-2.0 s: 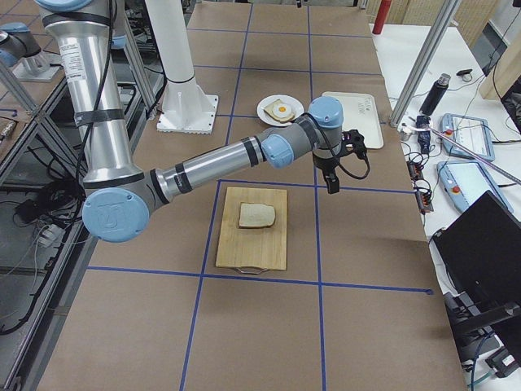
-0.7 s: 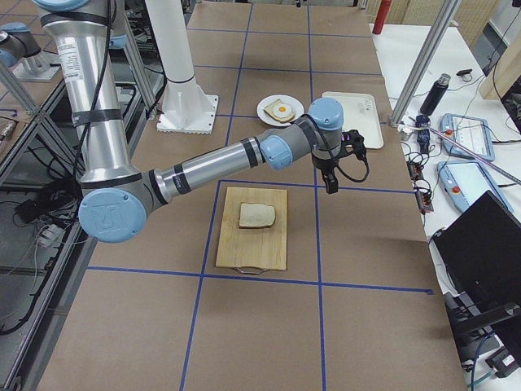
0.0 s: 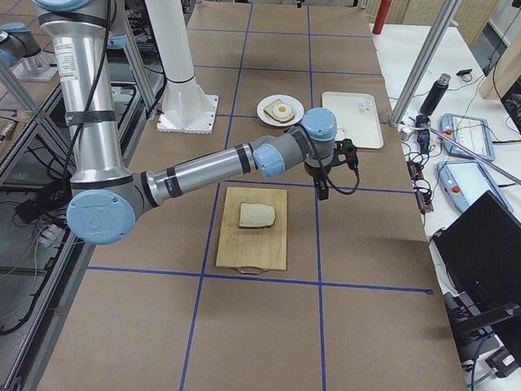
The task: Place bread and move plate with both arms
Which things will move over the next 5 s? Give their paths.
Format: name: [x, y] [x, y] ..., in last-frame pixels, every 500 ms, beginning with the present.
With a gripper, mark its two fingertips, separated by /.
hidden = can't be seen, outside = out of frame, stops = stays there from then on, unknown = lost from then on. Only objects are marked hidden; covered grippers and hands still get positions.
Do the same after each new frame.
plain bread slice: [257, 215] [257, 215] [257, 215] [257, 215] [257, 215] [261, 207] [266, 198] [283, 164] [302, 115] [285, 96] [283, 100]
robot's right gripper: [315, 173]/[321, 197] [284, 198]/[286, 222] [268, 203]/[269, 225] [262, 209]/[260, 230] [259, 217]/[258, 232] [258, 219]/[258, 220] [262, 210]/[262, 211] [282, 171]/[282, 172] [295, 122]/[295, 122] [283, 102]/[283, 102] [274, 106]/[274, 107]

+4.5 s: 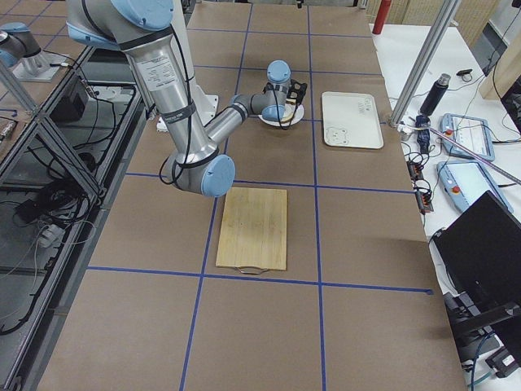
plain bread slice: [285, 95] [283, 100] [282, 104] stops
robot's left gripper: [301, 5]/[298, 10] [300, 5]/[298, 9] [300, 5]/[298, 9] [301, 5]/[298, 9] [302, 17]/[301, 20] [296, 48]/[297, 50] [287, 79]/[289, 83] [287, 91]/[288, 93] [289, 92]/[290, 92] [288, 95]/[289, 93] [283, 98]/[285, 97]
robot's right gripper: [284, 102]/[283, 102] [274, 106]/[274, 106] [279, 108]/[278, 109] [279, 110]/[279, 111] [283, 105]/[275, 119] [297, 126]/[290, 145] [309, 162]/[307, 183] [308, 170]/[307, 191] stops

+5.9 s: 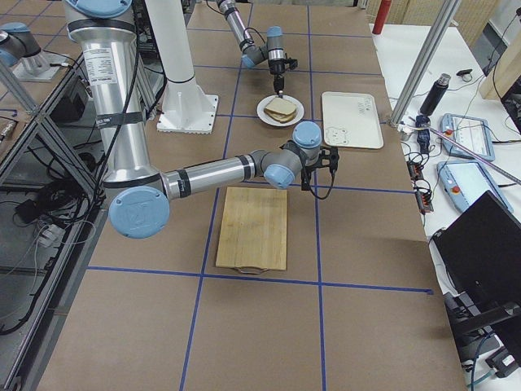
plain bread slice: [281, 107] [282, 107] [286, 105] [296, 102] [320, 96] [336, 97] [345, 103] [352, 108] [351, 112] stops
round white plate: [280, 110] [281, 111] [286, 109] [295, 106] [319, 101] [336, 102] [346, 108] [352, 113] stops
bread slice with fried egg: [280, 110] [281, 111] [286, 109] [295, 106] [319, 101] [335, 102] [344, 108] [352, 113] stops
robot's left gripper: [278, 101]/[279, 100] [278, 101]/[278, 101] [278, 100]/[278, 99] [286, 95]/[286, 94] [305, 88]/[306, 88] [324, 94]/[324, 93] [332, 100]/[332, 100] [334, 104]/[335, 103] [328, 100]/[334, 96] [312, 90]/[322, 82] [301, 71]/[307, 67]
robot's right gripper: [307, 166]/[306, 187] [307, 166]/[306, 187] [308, 166]/[307, 187] [309, 165]/[308, 186] [315, 166]/[313, 188] [317, 170]/[315, 193] [317, 175]/[314, 198] [317, 176]/[314, 199] [318, 176]/[315, 199] stops

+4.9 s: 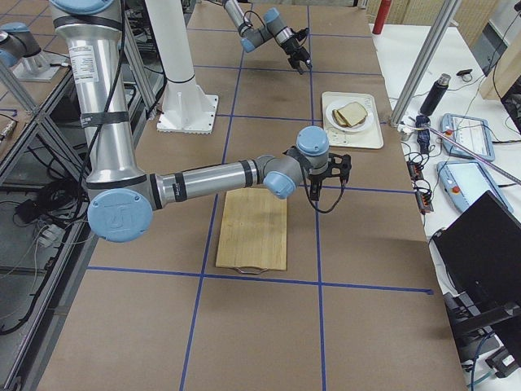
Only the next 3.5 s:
robot's left gripper: [302, 75]/[310, 70] [308, 50]/[310, 54] [312, 19]/[308, 28] [305, 4]/[302, 10] [296, 4]/[293, 11] stops
robot's right gripper: [320, 174]/[317, 197] [323, 179]/[323, 202] [324, 197]/[328, 221] [319, 214]/[326, 239] [313, 217]/[319, 241] stops

